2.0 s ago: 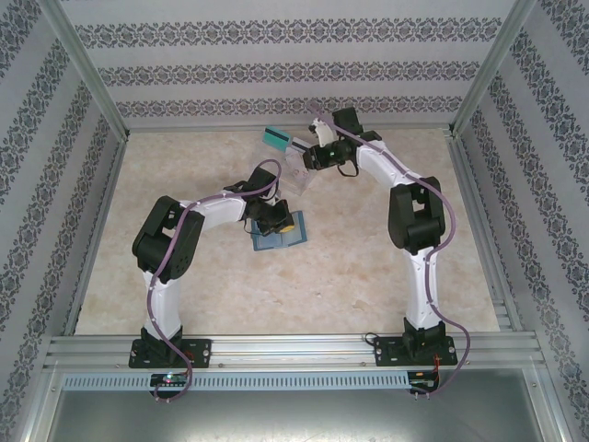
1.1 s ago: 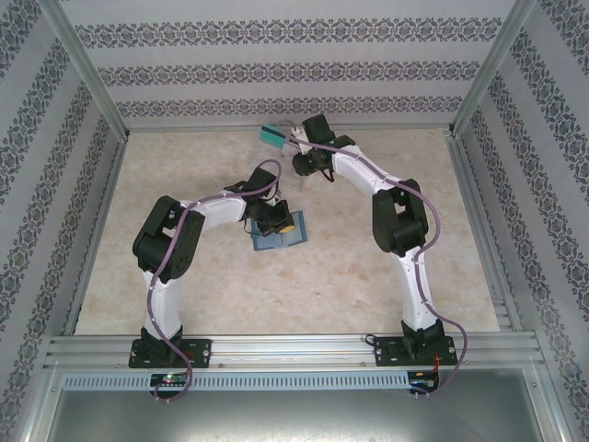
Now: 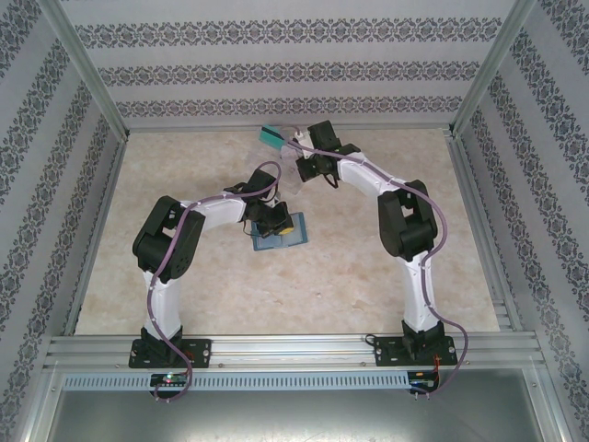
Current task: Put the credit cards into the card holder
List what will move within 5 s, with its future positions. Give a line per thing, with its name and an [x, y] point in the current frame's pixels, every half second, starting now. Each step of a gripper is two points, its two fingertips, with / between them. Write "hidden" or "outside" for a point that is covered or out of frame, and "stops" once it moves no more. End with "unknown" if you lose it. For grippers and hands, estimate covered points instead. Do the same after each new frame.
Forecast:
robot's right gripper: [304, 166]/[304, 166] [306, 162]/[309, 160] [296, 172]/[317, 166] [294, 168]/[315, 163] [302, 168]/[318, 164] [307, 161]/[316, 160] [297, 164]/[317, 159] [297, 172]/[315, 168] [302, 163]/[315, 162] [305, 161]/[315, 160] [305, 154]/[320, 154]

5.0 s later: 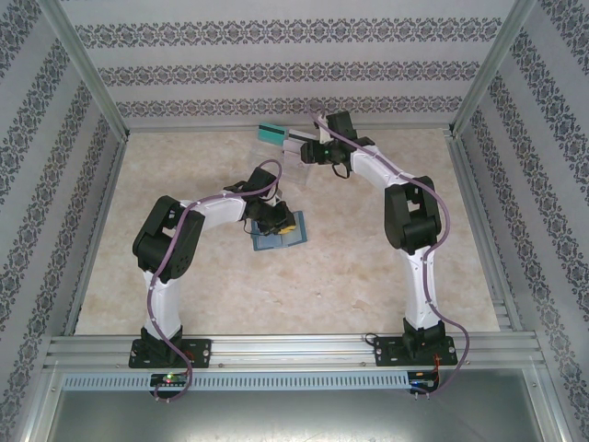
clear acrylic card stand: [283, 156] [284, 155] [285, 154] [285, 156] [286, 169] [287, 183] [288, 193] stops
white card with black stripe: [295, 148] [297, 148] [298, 148] [300, 149] [302, 159] [304, 170] [306, 178] stops
robot's left gripper: [292, 229]/[294, 227] [270, 189]/[279, 182] [238, 146]/[245, 138] [250, 148]/[256, 140] [258, 176]/[265, 168] [255, 192]/[262, 185] [250, 194]/[259, 187] stops
robot's right gripper: [305, 154]/[319, 154] [308, 163]/[323, 164] [315, 148]/[327, 154] [308, 145]/[319, 153] [311, 152]/[322, 159] [312, 182]/[323, 189] [323, 177]/[339, 181] [305, 201]/[325, 188] [306, 199]/[320, 188] [303, 195]/[313, 187] [303, 195]/[309, 190]

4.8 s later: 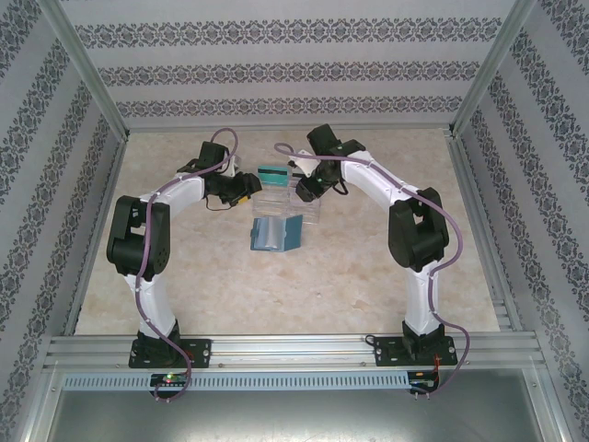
robot's right gripper: [302, 195]/[310, 189] [304, 194]/[308, 190] [305, 190]/[309, 187] [299, 192]/[311, 180] [299, 201]/[309, 189] [298, 199]/[309, 186] [300, 157]/[316, 144] [300, 179]/[316, 166] [302, 172]/[315, 162] stops

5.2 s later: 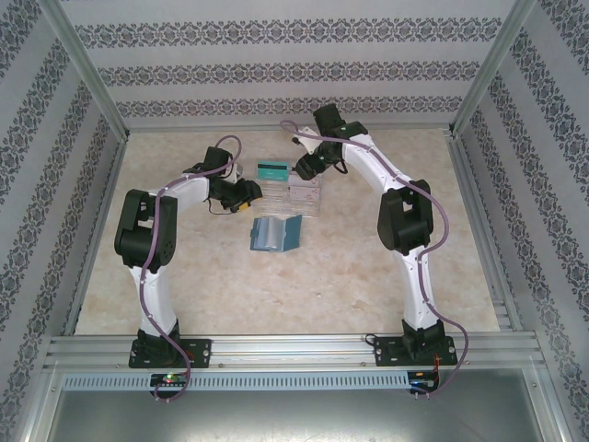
white card with black stripe: [306, 174] [306, 171] [308, 165] [310, 160] [311, 154] [283, 202] [260, 226] [270, 228] [266, 227] [267, 228] [280, 231]
robot's left gripper: [250, 205]/[261, 198] [252, 205]/[262, 199] [252, 204]/[263, 197] [252, 204]/[263, 197] [253, 204]/[263, 198] [247, 218]/[257, 212] [236, 225]/[246, 219] [235, 227]/[246, 221] [236, 232]/[246, 226] stops
robot's right gripper: [303, 172]/[315, 163] [305, 167]/[316, 159] [307, 160]/[313, 156] [309, 155]/[311, 154] [314, 147]/[314, 147] [291, 193]/[291, 193] [261, 219]/[261, 219] [268, 220]/[269, 219] [265, 217]/[265, 217] [265, 218]/[265, 218] [281, 222]/[282, 222]

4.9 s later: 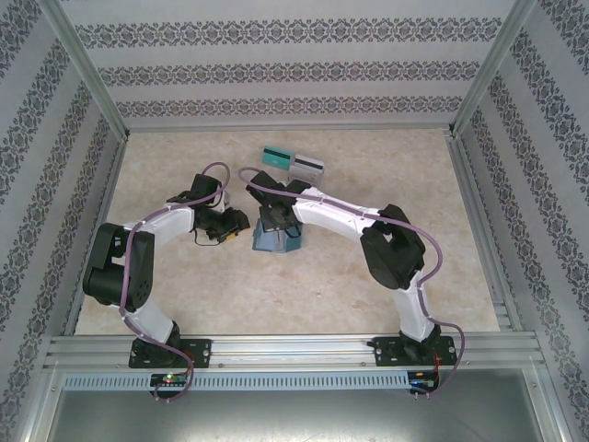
blue card holder wallet: [278, 235] [296, 232] [308, 231] [310, 230] [316, 229] [318, 228] [320, 228] [312, 229] [308, 232] [304, 235] [301, 236]
white card with black stripe: [277, 231] [293, 228] [306, 227] [315, 226] [322, 223] [327, 222] [325, 223] [321, 223] [310, 225] [299, 227] [297, 232]
robot's left gripper: [238, 234]/[248, 228] [242, 234]/[253, 228] [266, 237]/[280, 231] [284, 231]/[295, 226] [291, 227]/[298, 224] [298, 223]/[303, 220] [307, 217]/[308, 216] [298, 213]/[299, 213] [291, 221]/[293, 221] stops
robot's right gripper: [278, 222]/[279, 221] [294, 221]/[295, 221] [307, 213]/[308, 213] [316, 213]/[316, 213] [323, 213]/[324, 213] [331, 216]/[332, 216] [328, 218]/[329, 218] [327, 210]/[328, 210] [307, 221]/[307, 221] [298, 220]/[299, 220] [296, 222]/[297, 222]

